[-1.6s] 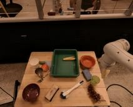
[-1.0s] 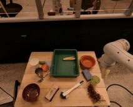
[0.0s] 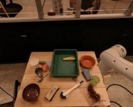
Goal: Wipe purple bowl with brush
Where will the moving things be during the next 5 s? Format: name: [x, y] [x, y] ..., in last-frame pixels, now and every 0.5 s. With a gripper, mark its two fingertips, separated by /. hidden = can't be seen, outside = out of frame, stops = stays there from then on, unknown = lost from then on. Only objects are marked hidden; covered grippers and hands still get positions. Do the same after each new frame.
robot's right gripper: [105, 83]/[98, 67] [103, 86]/[95, 71] [101, 88]/[91, 73] [98, 91]/[87, 76] [96, 92]/[84, 78] [94, 93]/[81, 79] [91, 93]/[78, 80] [88, 93]/[75, 81] [85, 94]/[72, 82] [82, 94]/[70, 83] [81, 95]/[69, 84]

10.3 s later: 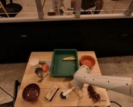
white dish brush with black bristles: [72, 90] [72, 90] [72, 90] [72, 90] [73, 90] [73, 90] [73, 90] [74, 90] [74, 90] [74, 91] [74, 91]
robot's right gripper: [80, 97]/[71, 85] [80, 97]/[70, 85] [77, 97]/[68, 86] [74, 93]/[71, 89] [74, 90]/[74, 89] [73, 89]/[73, 89] [75, 90]/[73, 88] [77, 93]/[70, 85] [79, 95]/[68, 83] [78, 95]/[70, 84] [79, 98]/[69, 85]

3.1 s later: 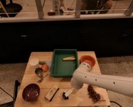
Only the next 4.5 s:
white dish brush with black bristles: [74, 90] [74, 90] [74, 91] [74, 91] [74, 92] [75, 92] [75, 92] [75, 93] stops
robot's right gripper: [75, 90]/[72, 88] [77, 94]/[70, 85] [79, 95]/[68, 83] [79, 95]/[69, 84] [79, 98]/[69, 85] [80, 99]/[70, 87] [80, 100]/[70, 87] [80, 100]/[71, 87] [80, 100]/[71, 87] [80, 99]/[71, 86]

